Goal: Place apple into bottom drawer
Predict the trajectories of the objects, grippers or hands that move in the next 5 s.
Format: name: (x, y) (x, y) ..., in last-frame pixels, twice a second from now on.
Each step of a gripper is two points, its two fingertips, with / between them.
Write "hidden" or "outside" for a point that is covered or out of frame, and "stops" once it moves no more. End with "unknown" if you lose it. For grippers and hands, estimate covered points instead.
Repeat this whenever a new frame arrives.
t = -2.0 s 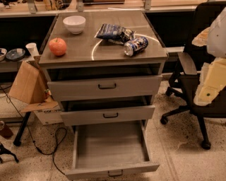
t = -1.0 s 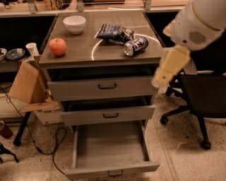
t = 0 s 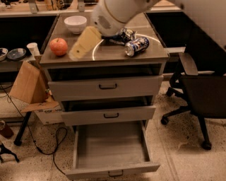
red apple: (58, 47) (58, 47) (58, 47) (58, 47) (57, 47) (58, 47) (59, 47) (59, 47) (60, 47) (62, 46) (64, 45)
robot gripper: (73, 58)/(94, 22) (70, 56)/(90, 22) (70, 56)/(88, 23) (59, 56)/(72, 29) (52, 56)/(62, 32) (46, 56)/(55, 34) (38, 57)/(49, 35) (40, 54)/(57, 36) (44, 52)/(62, 37) (49, 50)/(64, 37) (53, 48)/(67, 37)

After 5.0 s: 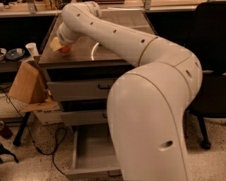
red apple: (64, 45) (77, 51) (90, 57) (102, 70) (114, 94) (111, 102) (108, 110) (105, 118) (107, 130) (107, 140) (104, 143)
robot gripper: (53, 48)/(67, 37) (66, 55)/(77, 43) (79, 62)/(86, 49) (92, 74)/(96, 62) (105, 97)/(107, 86) (102, 105)/(105, 95) (100, 112)/(102, 104) (98, 119)/(100, 112) (100, 130)/(102, 124) (101, 139)/(103, 134) (98, 142)/(99, 137)

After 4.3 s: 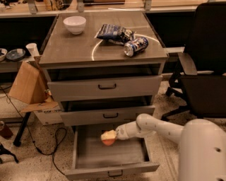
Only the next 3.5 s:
red apple: (108, 139) (105, 142) (101, 145) (100, 147) (104, 149) (106, 150) stops
robot gripper: (102, 138)/(104, 133) (99, 141)/(101, 136) (96, 144)/(97, 140) (95, 146)/(96, 142) (98, 147)/(99, 143) (100, 148)/(102, 144) stops

